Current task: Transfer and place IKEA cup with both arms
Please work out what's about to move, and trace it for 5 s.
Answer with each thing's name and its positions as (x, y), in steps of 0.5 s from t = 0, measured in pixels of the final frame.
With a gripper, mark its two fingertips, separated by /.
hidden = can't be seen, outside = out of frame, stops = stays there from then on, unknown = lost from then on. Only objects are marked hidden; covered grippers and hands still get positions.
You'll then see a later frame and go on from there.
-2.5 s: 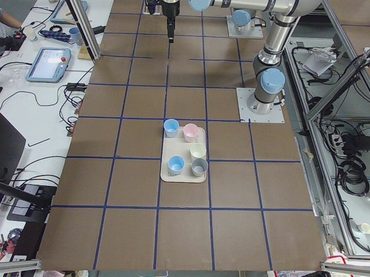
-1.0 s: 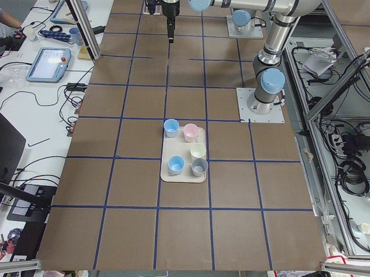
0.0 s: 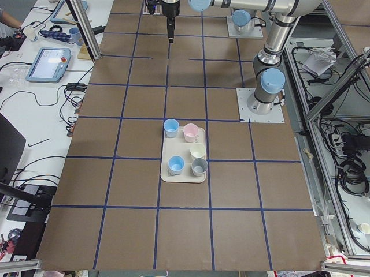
robot's left gripper: (171, 43)/(172, 32) (171, 43)/(172, 31) (171, 43)/(171, 31) (171, 43)/(172, 31) (176, 40)/(175, 26) (181, 29)/(178, 11) (179, 7)/outside (174, 3)/outside outside outside outside

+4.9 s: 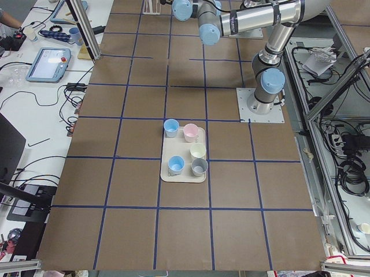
yellow plastic cup: hidden hidden hidden hidden hidden hidden hidden (176, 5) (172, 18) (169, 47) (169, 83)
robot's left gripper: outside outside outside outside outside outside outside outside (169, 9)/(169, 8) (168, 41)/(168, 40) (172, 82)/(172, 81)

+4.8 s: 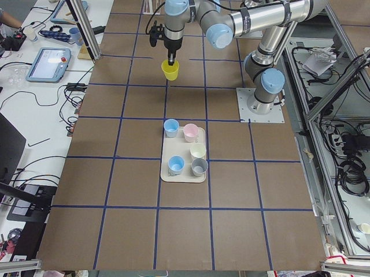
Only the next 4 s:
yellow plastic cup: (170, 70) (168, 103) (167, 136) (169, 146) (171, 146) stops
robot's left gripper: (171, 64)/(171, 64) (172, 110)/(172, 109) (168, 135)/(168, 134) (170, 141)/(170, 140) (173, 143)/(173, 139) (172, 143)/(173, 126) (161, 96)/(162, 81) (167, 49)/(166, 37) (171, 40)/(171, 28)

